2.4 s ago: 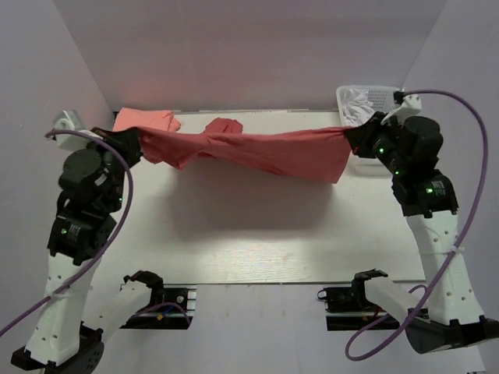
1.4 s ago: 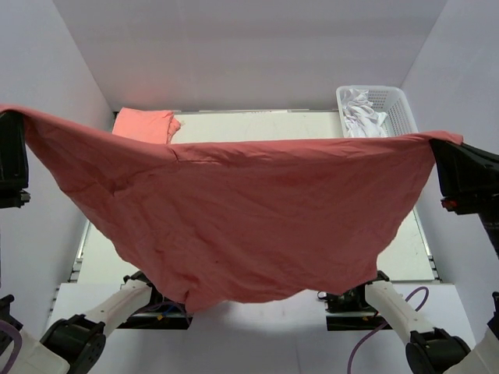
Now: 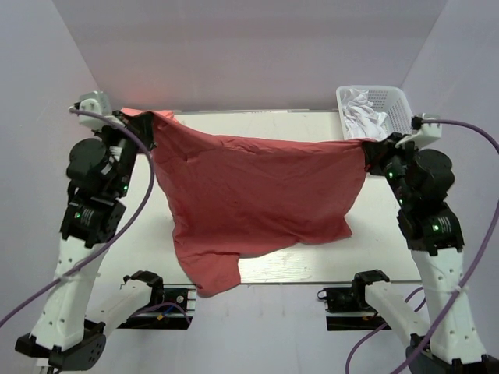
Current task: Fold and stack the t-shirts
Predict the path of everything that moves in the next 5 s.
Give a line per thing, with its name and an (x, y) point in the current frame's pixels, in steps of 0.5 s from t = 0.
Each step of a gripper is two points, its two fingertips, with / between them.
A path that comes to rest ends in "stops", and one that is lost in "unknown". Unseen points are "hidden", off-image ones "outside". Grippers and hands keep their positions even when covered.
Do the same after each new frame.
robot's left gripper: (149, 111)/(149, 111) (164, 110)/(164, 110) (182, 119)/(182, 119) (193, 120)/(193, 120) (189, 115)/(211, 110) (192, 123)/(215, 119) (207, 160)/(229, 158) (197, 151)/(218, 148) (211, 132)/(233, 130) (297, 142)/(317, 147) (303, 157)/(322, 161)
robot's right gripper: (365, 141)/(365, 141) (351, 132)/(351, 132) (340, 137)/(340, 137) (332, 132)/(332, 132) (314, 119)/(334, 121) (305, 133)/(326, 135) (304, 157)/(324, 160) (296, 140)/(314, 144) (297, 121)/(317, 122) (316, 197)/(339, 202) (309, 215)/(330, 221)

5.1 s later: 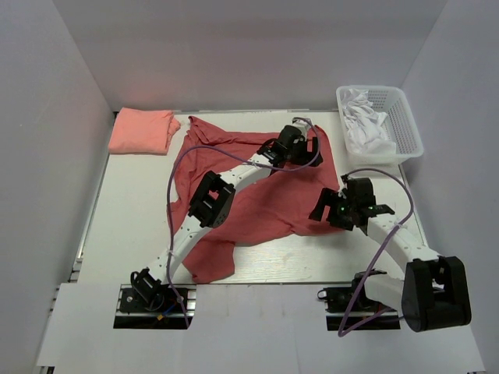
dark red t-shirt: (251, 190) (251, 190) (251, 190) (251, 190) (251, 190) (251, 190) (251, 188) (251, 184) (251, 180) stops
robot's left gripper: (303, 157)/(322, 160) (297, 154)/(317, 156) (299, 154)/(318, 157) (303, 141)/(322, 147) (211, 162)/(237, 160) (173, 181)/(196, 174) (178, 171)/(199, 163) (167, 165)/(187, 156) (175, 148)/(195, 142) (184, 126)/(205, 122) (197, 128)/(216, 125)
robot's right gripper: (310, 216)/(330, 223) (311, 219)/(330, 229) (314, 226)/(334, 237) (322, 189)/(344, 198) (307, 192)/(328, 200) (302, 187)/(322, 193) (301, 183)/(322, 188) (309, 181)/(329, 187) (309, 171)/(331, 176) (305, 146)/(325, 150) (299, 148)/(319, 151)

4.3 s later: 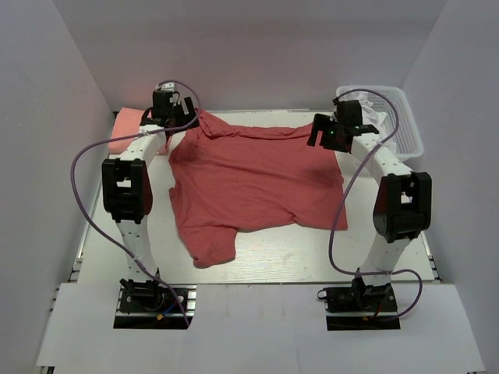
robot's left gripper: (177, 128)/(198, 122) (195, 130)/(214, 127) (192, 126)/(212, 122) (189, 125)/(209, 121) (181, 98)/(203, 92) (179, 211)/(200, 200) (187, 255)/(203, 240) (200, 249)/(215, 236) (213, 244)/(228, 237) (209, 237)/(221, 232) (203, 250)/(219, 246)
robot's right gripper: (309, 143)/(330, 147) (300, 147)/(320, 150) (299, 144)/(319, 146) (299, 142)/(319, 144) (287, 116)/(310, 114) (251, 217)/(268, 209) (261, 221)/(281, 216) (275, 220)/(297, 219) (283, 215)/(304, 215) (289, 215)/(311, 216) (295, 220)/(318, 221)

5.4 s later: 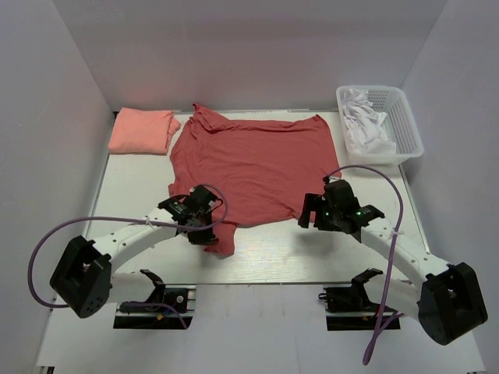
robot's left gripper: (211, 243)/(211, 243) (213, 234)/(213, 234) (192, 266)/(192, 266) (179, 258)/(207, 249) (190, 204)/(213, 195) (180, 181)/(202, 174) (182, 167)/(203, 161) (174, 175)/(197, 164) (189, 251)/(204, 240) (202, 243)/(202, 243) (201, 242)/(201, 242)
robot's right gripper: (299, 222)/(321, 225) (301, 223)/(323, 226) (303, 223)/(326, 227) (302, 221)/(325, 223) (298, 192)/(320, 195) (304, 177)/(325, 182) (305, 171)/(326, 175) (306, 167)/(328, 171) (320, 199)/(343, 206) (324, 205)/(346, 213) (327, 211)/(349, 221)

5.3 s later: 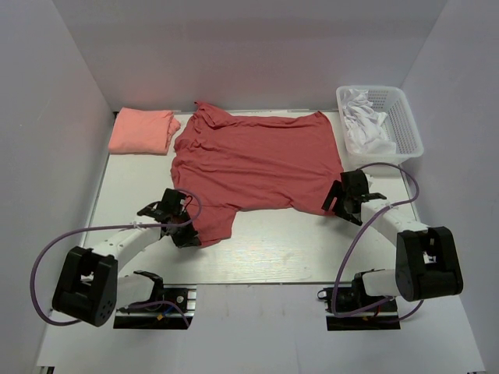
dark red t-shirt: (252, 164) (252, 167) (251, 173) (252, 180) (255, 176) (256, 167) (257, 163) (257, 161) (257, 161) (257, 161) (254, 166)
robot's left gripper: (200, 243)/(200, 243) (199, 246)/(199, 246) (194, 256)/(194, 256) (193, 263)/(193, 263) (216, 192)/(216, 192) (212, 156)/(212, 156) (201, 146)/(201, 146) (199, 141)/(204, 138) (191, 143)/(210, 133) (191, 180)/(211, 169) (185, 186)/(204, 174)
robot's right gripper: (327, 208)/(349, 218) (331, 209)/(345, 215) (337, 215)/(337, 215) (339, 233)/(339, 233) (337, 207)/(337, 207) (341, 179)/(341, 179) (342, 175)/(342, 175) (338, 164)/(343, 166) (322, 157)/(344, 162) (308, 171)/(329, 176) (307, 176)/(328, 182)

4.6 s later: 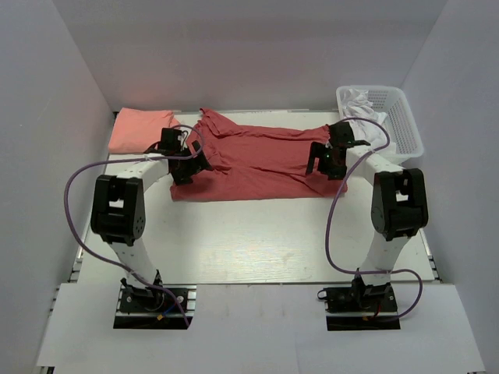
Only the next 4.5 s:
dark red t-shirt: (257, 161) (253, 167) (253, 175) (253, 193) (253, 199) stops
robot's left gripper: (192, 180)/(211, 169) (179, 193)/(199, 181) (178, 202)/(197, 189) (179, 226)/(198, 211) (186, 205)/(206, 194) (199, 200)/(211, 196) (212, 188)/(212, 188) (203, 186)/(224, 179) (194, 193)/(217, 186) (210, 190)/(214, 189)
robot's right gripper: (307, 173)/(328, 178) (308, 176)/(329, 182) (310, 178)/(331, 185) (308, 218)/(329, 225) (312, 194)/(334, 201) (320, 195)/(343, 203) (323, 196)/(347, 204) stops

